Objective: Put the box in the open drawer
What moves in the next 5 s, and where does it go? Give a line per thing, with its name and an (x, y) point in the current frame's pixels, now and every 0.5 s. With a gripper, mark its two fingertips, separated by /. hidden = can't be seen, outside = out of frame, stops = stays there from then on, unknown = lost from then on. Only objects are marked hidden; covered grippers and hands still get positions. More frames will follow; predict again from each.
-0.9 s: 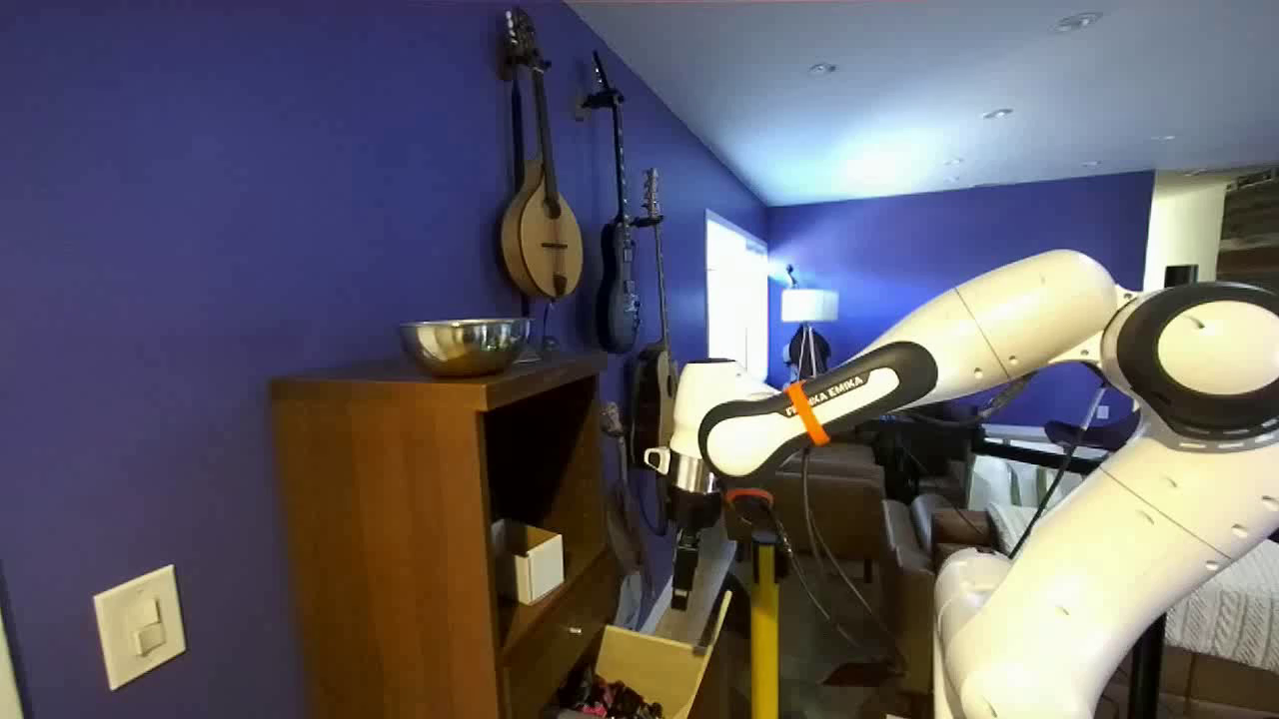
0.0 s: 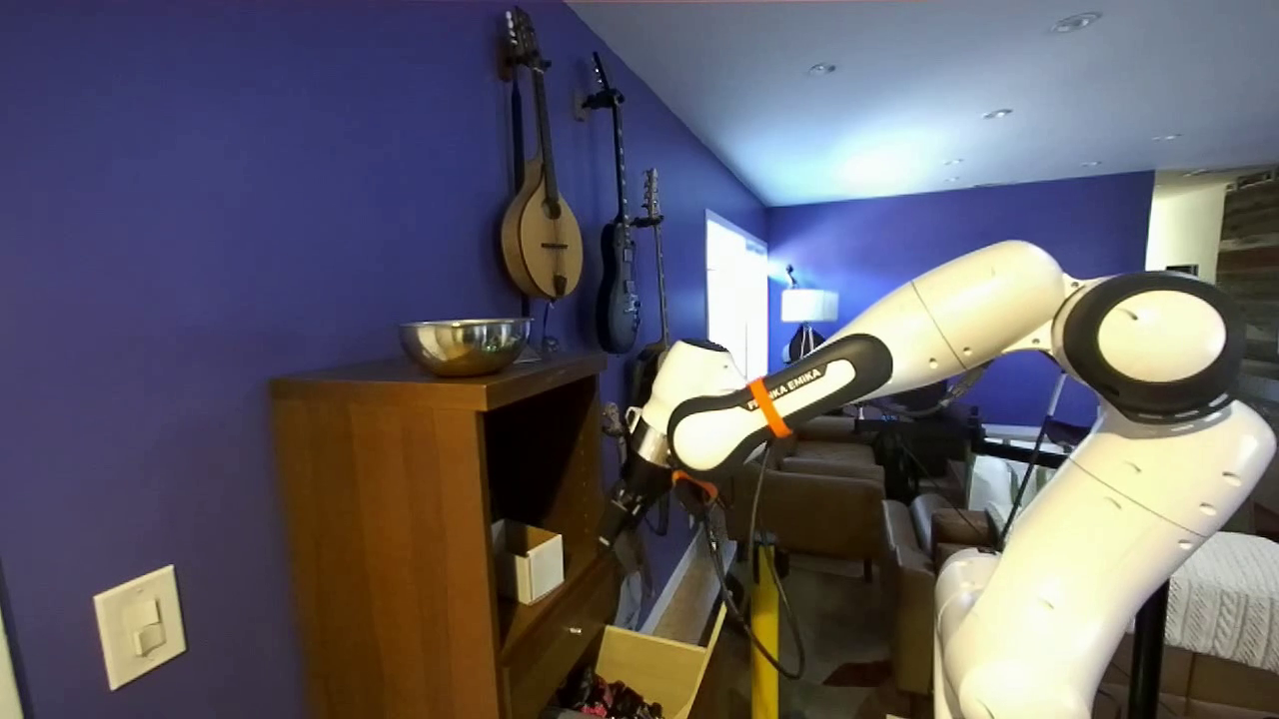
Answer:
small white cardboard box: (520, 561) (520, 561) (522, 561) (522, 561) (518, 563) (553, 558) (637, 611) (655, 688) (639, 699) (612, 712) (600, 715)
gripper: (632, 530)/(606, 552) (585, 497)/(550, 512) (571, 511)/(539, 525) (558, 530)/(546, 537) (544, 537)/(542, 537) (581, 529)/(580, 530) (664, 574)/(663, 575) (675, 640)/(674, 641) (660, 654)/(659, 655) (637, 675)/(636, 677) (607, 676)/(606, 678)

